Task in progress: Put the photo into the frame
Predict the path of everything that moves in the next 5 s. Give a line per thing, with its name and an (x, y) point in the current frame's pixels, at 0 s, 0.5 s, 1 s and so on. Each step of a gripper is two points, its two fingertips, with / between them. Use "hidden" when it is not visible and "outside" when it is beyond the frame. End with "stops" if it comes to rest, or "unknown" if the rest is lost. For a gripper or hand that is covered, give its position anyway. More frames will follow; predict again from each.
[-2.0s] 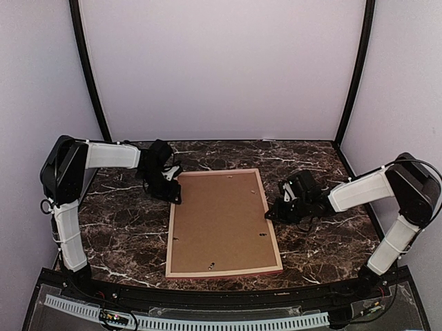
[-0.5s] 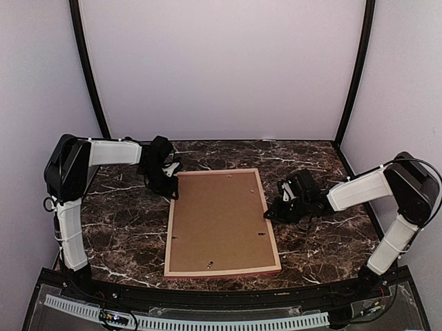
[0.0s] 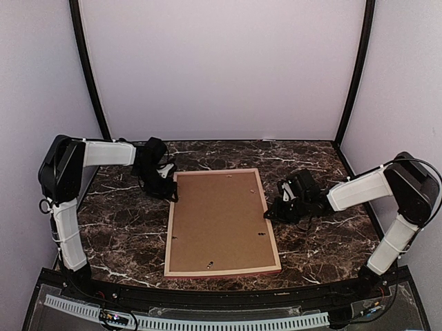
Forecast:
robot's left gripper: (164, 199)/(177, 201) (164, 212)/(174, 212) (169, 215)/(175, 215) stops
robot's right gripper: (265, 216)/(268, 217) (265, 218)/(269, 220) (264, 223)/(272, 226) (259, 235)/(272, 237) (256, 237)/(270, 238) (256, 240)/(270, 238) (256, 243)/(270, 240) (257, 250)/(270, 245) (260, 252)/(270, 248) (264, 250)/(271, 248) (264, 238)/(277, 237)

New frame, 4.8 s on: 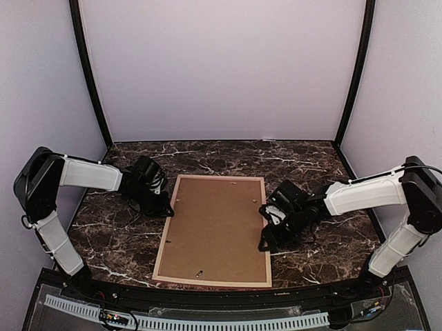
robot's left gripper: (169, 215)/(173, 215) (168, 216)/(172, 215) (168, 216)/(172, 215) (168, 216)/(172, 215) (168, 216)/(172, 215) (168, 216)/(172, 216) (168, 216)/(172, 215) (168, 216)/(172, 215) (161, 211)/(174, 207) (163, 185)/(181, 183) (175, 177)/(192, 183)
robot's right gripper: (260, 248)/(272, 246) (264, 218)/(278, 219) (253, 201)/(266, 201) (254, 200)/(266, 200) (258, 199)/(265, 200) (260, 199)/(264, 200) (259, 199)/(269, 200) (259, 214)/(269, 215) (262, 221)/(267, 221) (263, 214)/(267, 213) (254, 200)/(262, 196)

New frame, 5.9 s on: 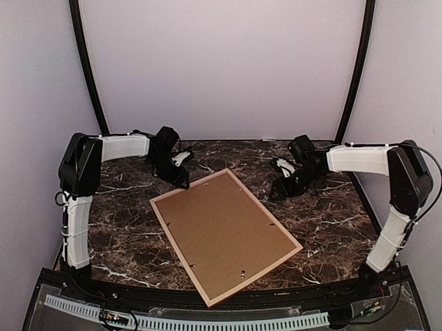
pink picture frame with photo: (220, 228) (224, 227) (230, 223) (228, 211) (224, 217) (224, 217) (226, 217) stops
robot's left gripper: (178, 183)/(188, 187) (181, 186)/(188, 189) (181, 188)/(185, 189) (165, 200)/(169, 200) (158, 222)/(163, 221) (154, 213)/(170, 212) (162, 201)/(179, 202) (164, 204)/(177, 206) (166, 204)/(174, 204) (168, 204)/(174, 203) (167, 205)/(180, 204)
robot's right gripper: (270, 198)/(281, 196) (277, 200)/(290, 199) (289, 210)/(304, 213) (282, 225)/(298, 228) (280, 219)/(294, 222) (284, 212)/(289, 213) (287, 211)/(291, 212) stops

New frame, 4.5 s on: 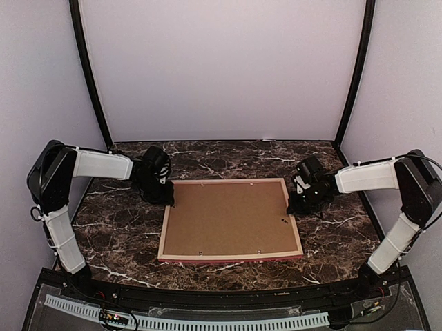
robot's left gripper: (168, 204)/(174, 203) (167, 205)/(180, 204) (166, 215)/(174, 214) (167, 214)/(171, 214) (167, 214)/(171, 214) (167, 214)/(171, 214) (167, 214)/(171, 214) (167, 214)/(171, 214) (167, 214)/(172, 213) (164, 210)/(179, 209) (164, 194)/(182, 193)
robot's right gripper: (288, 211)/(291, 212) (288, 211)/(292, 211) (287, 211)/(294, 212) (283, 209)/(295, 210) (282, 221)/(296, 221) (285, 222)/(295, 222) (288, 222)/(295, 222) (289, 221)/(295, 222) (284, 220)/(297, 221) (291, 232)/(304, 233) (292, 232)/(298, 232)

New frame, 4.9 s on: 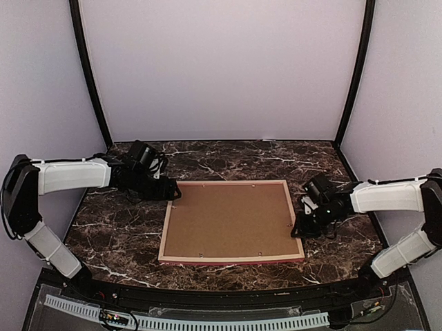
pink picture frame with photo: (230, 219) (225, 212) (219, 205) (218, 207) (216, 212) (216, 214) (217, 215) (216, 215) (216, 214) (215, 210) (212, 205)
robot's left gripper: (163, 196)/(180, 195) (185, 196)/(202, 202) (210, 217)/(223, 239) (224, 228)/(233, 255) (223, 232)/(228, 259) (219, 233)/(223, 258) (220, 238)/(224, 263) (224, 241)/(227, 258) (225, 242)/(226, 251) (224, 232)/(225, 241) (220, 211)/(221, 220)
robot's right gripper: (293, 234)/(300, 235) (279, 214)/(283, 215) (280, 215)/(284, 215) (281, 217)/(285, 217) (282, 217)/(286, 217) (284, 218)/(288, 218) (284, 221)/(288, 221) (284, 222)/(288, 222) (283, 219)/(287, 219) (280, 210)/(289, 211) (285, 157)/(297, 159)

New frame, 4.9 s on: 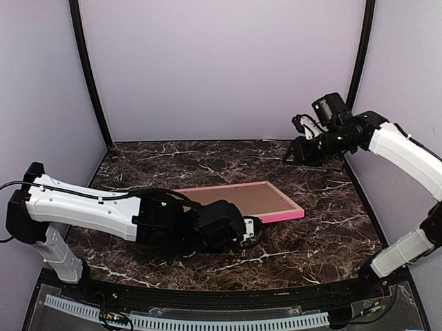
pink picture frame with photo: (213, 206) (200, 195) (188, 187) (185, 187) (188, 195) (190, 202) (192, 207) (193, 208) (197, 197) (205, 189) (205, 196)
robot's left gripper: (221, 217)/(222, 225) (203, 183)/(205, 193) (182, 170)/(184, 179) (172, 160)/(174, 168) (180, 167)/(181, 175) (183, 172)/(184, 180) (189, 169)/(190, 180) (181, 139)/(192, 171) (126, 99)/(154, 119) (121, 147)/(150, 153) (124, 183)/(149, 180)
robot's right gripper: (283, 161)/(294, 162) (291, 142)/(307, 143) (293, 146)/(305, 141) (279, 164)/(287, 149) (265, 175)/(268, 157) (265, 178)/(266, 169) (269, 181)/(269, 173) (270, 184)/(270, 176) (270, 164)/(272, 160) (273, 157)/(276, 156) (271, 169)/(273, 170)

